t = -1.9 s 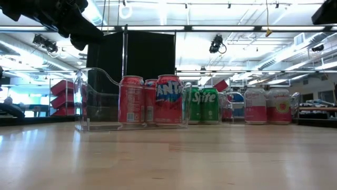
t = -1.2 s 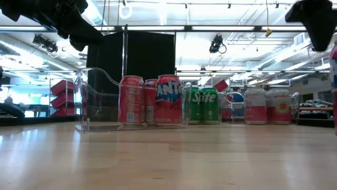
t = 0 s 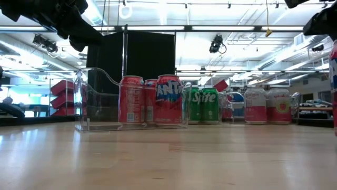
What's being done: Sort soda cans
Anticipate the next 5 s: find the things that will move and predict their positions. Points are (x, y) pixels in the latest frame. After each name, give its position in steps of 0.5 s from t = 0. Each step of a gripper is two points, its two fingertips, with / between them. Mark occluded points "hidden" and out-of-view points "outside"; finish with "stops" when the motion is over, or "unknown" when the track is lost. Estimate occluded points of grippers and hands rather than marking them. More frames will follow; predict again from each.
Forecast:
orange Fanta can: (334, 89) (276, 62) (191, 28) (154, 42) (150, 63) (147, 84) (144, 100) (143, 101) (143, 101) (143, 101) (132, 101)
orange Fanta can: (168, 100) (168, 100) (168, 100) (169, 100) (169, 101) (169, 101) (169, 101) (169, 101) (169, 101) (169, 101) (157, 101)
clear plastic bin: (132, 105) (132, 105) (132, 105) (132, 105) (133, 105) (134, 105) (134, 106) (134, 106) (134, 106) (134, 106) (124, 106)
robot's left gripper: (106, 44)/(102, 37) (106, 43)/(103, 37) (106, 43)/(103, 37) (106, 44)/(102, 37) (105, 44)/(102, 38) (105, 45)/(102, 39) (105, 45)/(101, 39) (105, 46)/(101, 40) (105, 56)/(102, 51) (110, 48)/(107, 42) (120, 45)/(112, 40)
robot's right gripper: outside (292, 31)/(276, 49) outside/(199, 13) (163, 26)/(162, 34) (158, 71)/(157, 74) (152, 84)/(153, 83) (149, 75)/(150, 72) (164, 59)/(162, 57) (161, 43)/(161, 43) (193, 51)/(193, 51) (196, 91)/(196, 91)

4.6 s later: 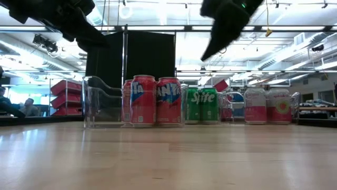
orange Fanta can: (143, 101) (129, 101) (115, 102) (103, 102) (98, 103) (99, 102) (100, 103) (108, 104) (110, 105) (117, 105) (120, 105)
orange Fanta can: (169, 101) (155, 101) (140, 101) (127, 101) (122, 102) (122, 102) (123, 103) (127, 104) (129, 104) (136, 105) (138, 105)
orange Fanta can: hidden hidden hidden (133, 103) (129, 104) (128, 104) (129, 104) (133, 105) (136, 105) (141, 106) (143, 106)
clear plastic bin: (134, 106) (121, 106) (108, 106) (96, 106) (94, 107) (94, 107) (96, 107) (105, 107) (109, 107) (114, 108) (115, 108)
robot's left gripper: (112, 46)/(107, 40) (121, 48)/(112, 44) (129, 81)/(122, 81) (130, 95)/(128, 99) (125, 100)/(126, 105) (120, 96)/(120, 96) (83, 117)/(83, 117) (99, 114)/(99, 114) (108, 115)/(108, 115) (121, 111)/(121, 111) (125, 108)/(125, 108)
robot's right gripper: (202, 59)/(202, 59) (195, 99)/(195, 99) (167, 104)/(167, 104) (143, 99)/(143, 99) (161, 71)/(161, 71) (181, 60)/(181, 60) (187, 71)/(187, 71) stops

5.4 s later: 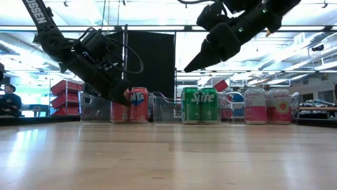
robot's left gripper: (129, 105)/(129, 105) (146, 84)/(146, 84) (151, 73)/(151, 73) (128, 62)/(128, 62) (120, 65)/(120, 65) (107, 64)/(107, 64) (95, 53)/(95, 53) (92, 56)/(92, 56) (93, 57)/(93, 57) (94, 59)/(94, 59) (95, 50)/(95, 50)
robot's right gripper: (186, 71)/(186, 71) (203, 68)/(203, 68) (238, 57)/(238, 57) (246, 67)/(246, 67) (250, 66)/(250, 66) (257, 61)/(257, 61) (258, 59)/(258, 59) (255, 68)/(255, 68) (254, 74)/(254, 74) (256, 59)/(256, 59) (256, 59)/(256, 59)

